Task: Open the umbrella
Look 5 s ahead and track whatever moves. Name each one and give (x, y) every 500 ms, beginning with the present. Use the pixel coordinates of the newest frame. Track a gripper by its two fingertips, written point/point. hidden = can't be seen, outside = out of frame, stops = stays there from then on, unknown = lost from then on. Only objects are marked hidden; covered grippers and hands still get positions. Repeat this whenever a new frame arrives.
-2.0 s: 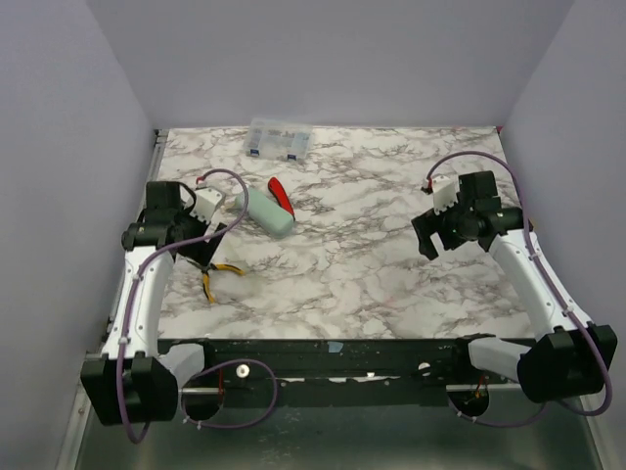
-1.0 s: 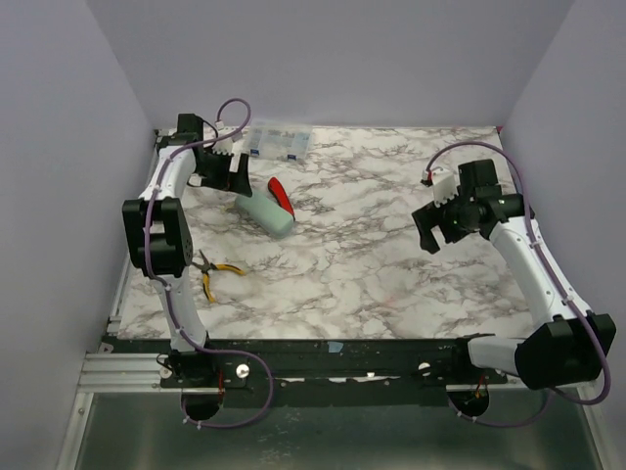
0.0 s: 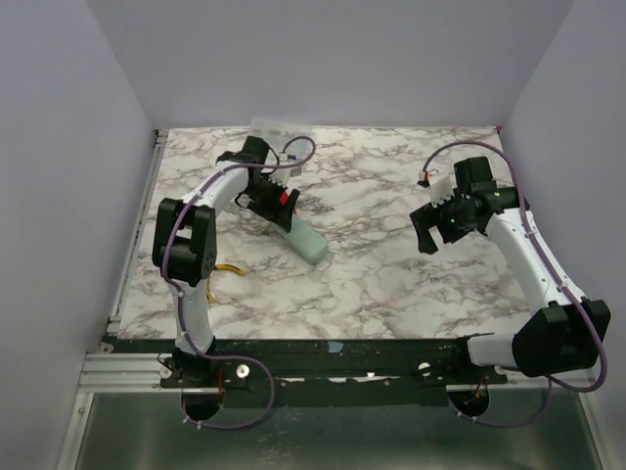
mint green zippered case: (299, 238) (386, 289) (389, 292) (383, 295) (377, 298) (376, 297) (379, 298) stops
robot's left gripper: (273, 220)/(291, 229) (323, 250)/(340, 256) (284, 229)/(302, 236) (260, 239)/(282, 249) (260, 240)/(283, 252) (298, 261)/(310, 286) (329, 292)/(333, 310) (338, 302)/(338, 313) (348, 301)/(348, 310) (349, 303)/(349, 303) (347, 293)/(347, 293)
robot's right gripper: (420, 248)/(448, 232) (417, 253)/(443, 236) (383, 273)/(405, 262) (342, 282)/(358, 265) (377, 301)/(385, 269) (391, 313)/(387, 279) (402, 314)/(397, 289) (406, 313)/(400, 289) (405, 312)/(399, 288) (407, 310)/(399, 288) (406, 306)/(395, 282)

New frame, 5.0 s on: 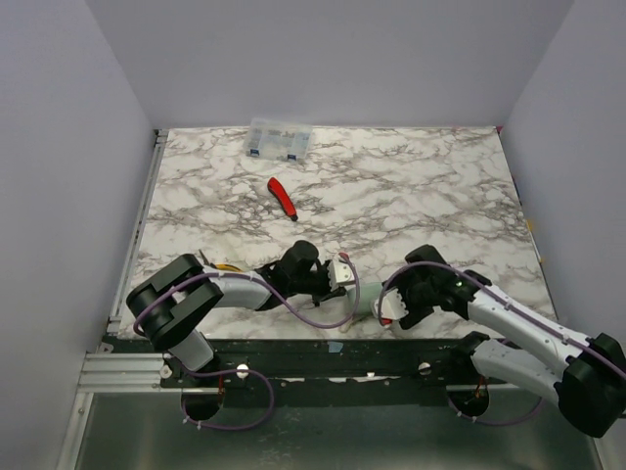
mint green zippered case: (383, 296) (386, 285) (388, 282) (392, 279) (397, 280) (399, 281) (393, 283) (396, 274) stops
robot's left gripper: (347, 293)/(347, 293) (350, 289)/(350, 289) (353, 292)/(353, 292) (358, 298)/(358, 298) (375, 310)/(375, 310) (375, 307)/(375, 307) (366, 287)/(368, 296) (362, 300)/(368, 313) (367, 294)/(371, 301) (367, 299)/(367, 299) (365, 289)/(365, 289)
robot's right gripper: (406, 306)/(395, 281) (390, 277)/(394, 239) (395, 240)/(428, 225) (406, 258)/(435, 275) (395, 261)/(418, 277) (393, 265)/(409, 272) (388, 266)/(403, 271) (392, 257)/(408, 267) stops

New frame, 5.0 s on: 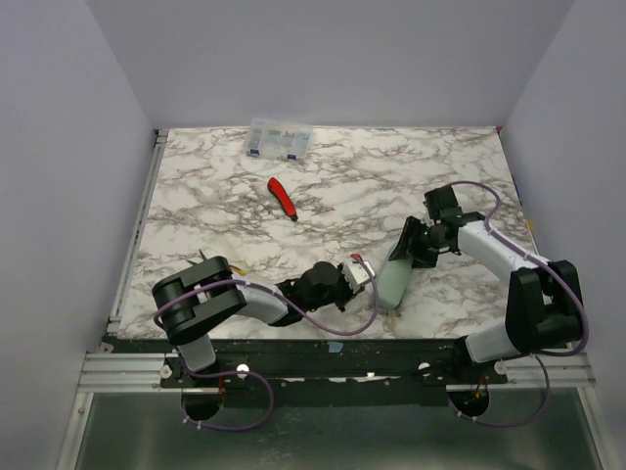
mint green zippered case: (396, 275) (397, 275) (400, 273) (400, 273) (394, 275) (388, 279) (387, 278) (386, 272) (384, 267) (378, 259) (378, 256)
robot's left gripper: (365, 289)/(365, 289) (364, 290)/(372, 311) (373, 293)/(378, 304) (374, 298)/(374, 298) (373, 302)/(373, 302) (370, 287)/(370, 287) (367, 286)/(367, 286) (371, 285)/(371, 285) (368, 278)/(369, 278) (364, 270)/(364, 270) (365, 269)/(365, 269)
robot's right gripper: (393, 258)/(410, 265) (396, 259)/(412, 267) (399, 259)/(415, 269) (400, 259)/(417, 268) (385, 258)/(402, 261) (379, 262)/(395, 262) (366, 255)/(393, 255) (374, 275)/(400, 277) (378, 286)/(395, 287) (370, 273)/(392, 274) (365, 266)/(391, 258)

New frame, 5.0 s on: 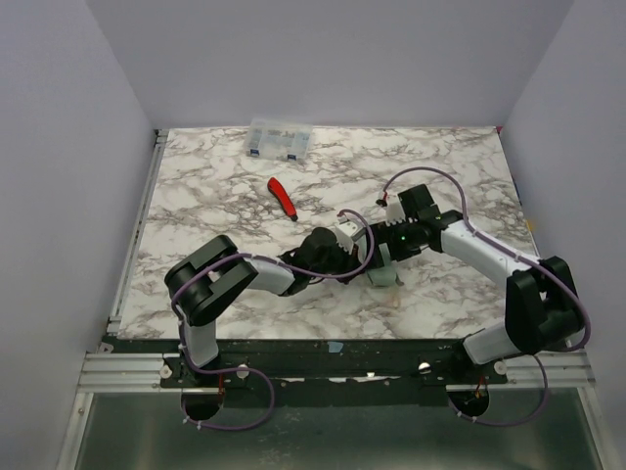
robot's left gripper: (365, 269)/(365, 269) (367, 269)/(367, 269) (363, 263)/(363, 263) (342, 244)/(342, 244) (342, 262)/(342, 262) (354, 273)/(354, 273) (365, 280)/(365, 280) (365, 281)/(365, 281) (362, 278)/(363, 278) (351, 271)/(351, 271) (353, 266)/(353, 266)
robot's right gripper: (365, 266)/(391, 258) (370, 271)/(394, 259) (374, 271)/(387, 262) (381, 279)/(389, 266) (379, 267)/(390, 240) (382, 240)/(410, 230) (381, 248)/(409, 261) (373, 244)/(394, 261) (384, 249)/(386, 251) (386, 252)/(390, 254) (381, 258)/(385, 260)

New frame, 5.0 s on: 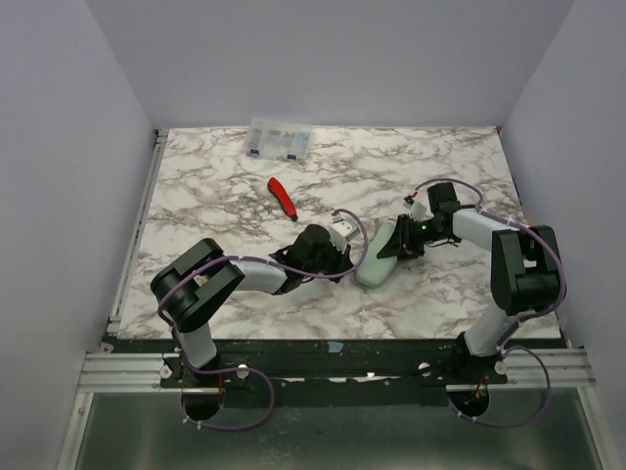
mint green zippered case: (380, 256) (375, 264) (371, 264) (365, 264) (355, 265) (347, 266) (348, 267) (348, 265) (350, 255) (355, 235) (347, 172)
beige folding umbrella: hidden hidden hidden hidden hidden (349, 268) (352, 266) (360, 263) (364, 252) (370, 232) (361, 170)
robot's left gripper: (353, 266)/(353, 266) (359, 251)/(359, 251) (334, 224)/(356, 243) (308, 218)/(329, 242) (312, 237)/(334, 254) (319, 247)/(343, 259) (320, 260)/(338, 267) (322, 268)/(324, 269) (328, 261)/(334, 263) (305, 208)/(330, 222) (239, 181)/(271, 194)
robot's right gripper: (381, 258)/(385, 260) (374, 265)/(379, 267) (370, 258)/(385, 262) (365, 260)/(377, 263) (344, 257)/(357, 261) (334, 254)/(347, 258) (346, 268)/(362, 269) (351, 267)/(371, 269) (358, 267)/(372, 269) (371, 240)/(376, 241) (357, 174)/(363, 176)

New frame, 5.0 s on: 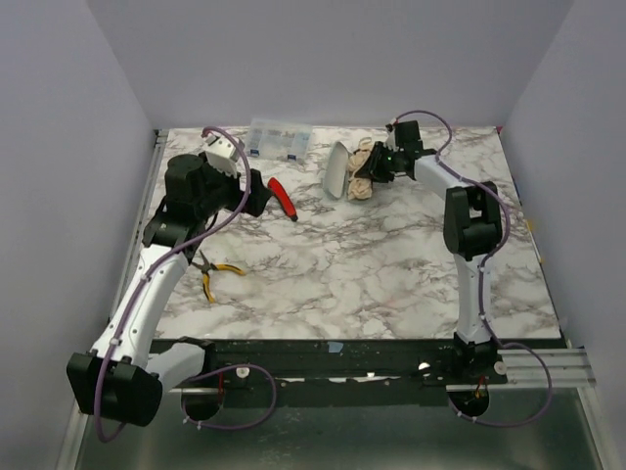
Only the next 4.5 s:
beige folding umbrella: (361, 171) (355, 152) (359, 178) (363, 216) (360, 230) (359, 238) (357, 241) (354, 242) (356, 248) (357, 254)
robot's left gripper: (241, 179)/(272, 192) (227, 193)/(260, 208) (260, 188)/(282, 216) (291, 210)/(303, 237) (315, 218)/(325, 243) (320, 203)/(332, 218) (328, 202)/(328, 202) (305, 176)/(305, 176) (276, 163)/(298, 198) (302, 208)/(296, 245)
robot's right gripper: (358, 177)/(364, 180) (350, 157)/(355, 158) (362, 155)/(366, 151) (365, 225)/(368, 216) (360, 238)/(362, 230) (359, 248)/(361, 239) (357, 252)/(359, 243) (360, 258)/(362, 249) (362, 265)/(365, 256) (365, 271)/(368, 263)

